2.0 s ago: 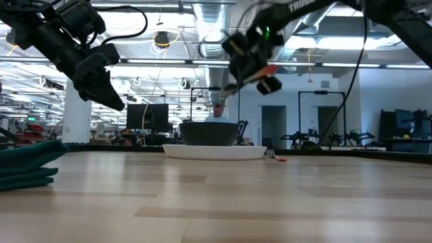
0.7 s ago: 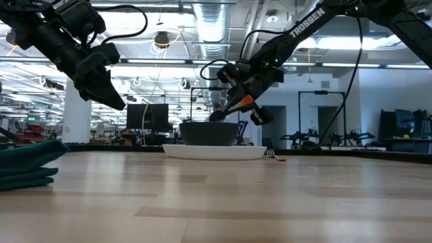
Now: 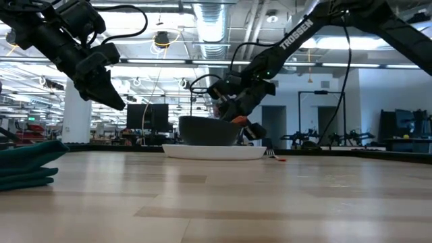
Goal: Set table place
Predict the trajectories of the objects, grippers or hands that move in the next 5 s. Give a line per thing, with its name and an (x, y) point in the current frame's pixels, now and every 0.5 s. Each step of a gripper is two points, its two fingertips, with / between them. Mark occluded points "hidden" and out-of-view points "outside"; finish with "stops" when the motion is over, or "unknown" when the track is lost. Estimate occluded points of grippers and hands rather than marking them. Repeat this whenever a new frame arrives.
robot's left gripper: (123, 108)/(124, 107) (123, 108)/(124, 106) (123, 108)/(124, 107) (122, 109)/(123, 107) (123, 108)/(123, 106) (133, 102)/(133, 98) (143, 114)/(142, 112) (148, 106)/(148, 105) (152, 100)/(150, 99) (164, 114)/(162, 113) (183, 127)/(182, 126)
robot's right gripper: (214, 131)/(216, 134) (215, 130)/(217, 132) (215, 130)/(218, 132) (209, 117)/(211, 119) (220, 95)/(222, 96) (245, 89)/(247, 89) (235, 89)/(236, 90) (257, 95)/(258, 96) (274, 87)/(275, 88) stops

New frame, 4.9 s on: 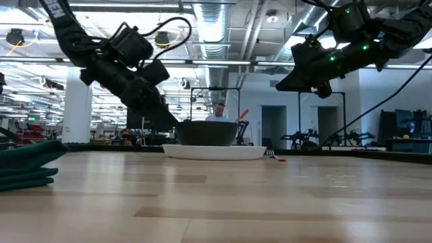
dark bowl: (207, 134) (217, 134) stops
robot's left gripper: (179, 125)/(178, 125) (190, 124)/(190, 124) (189, 123)/(190, 124) (188, 121)/(190, 122) (189, 101)/(191, 101) (153, 51)/(155, 49) (131, 59)/(133, 57) (131, 69)/(133, 68) (128, 72)/(130, 71) (114, 70)/(116, 69) (113, 81)/(115, 80)
robot's right gripper: (276, 86)/(277, 88) (278, 94)/(280, 95) (279, 96)/(280, 97) (279, 96)/(280, 97) (279, 94)/(280, 95) (282, 75)/(283, 76) (296, 78)/(296, 79) (310, 81)/(311, 83) (318, 80)/(319, 81) (326, 71)/(327, 73) (328, 75)/(328, 77)

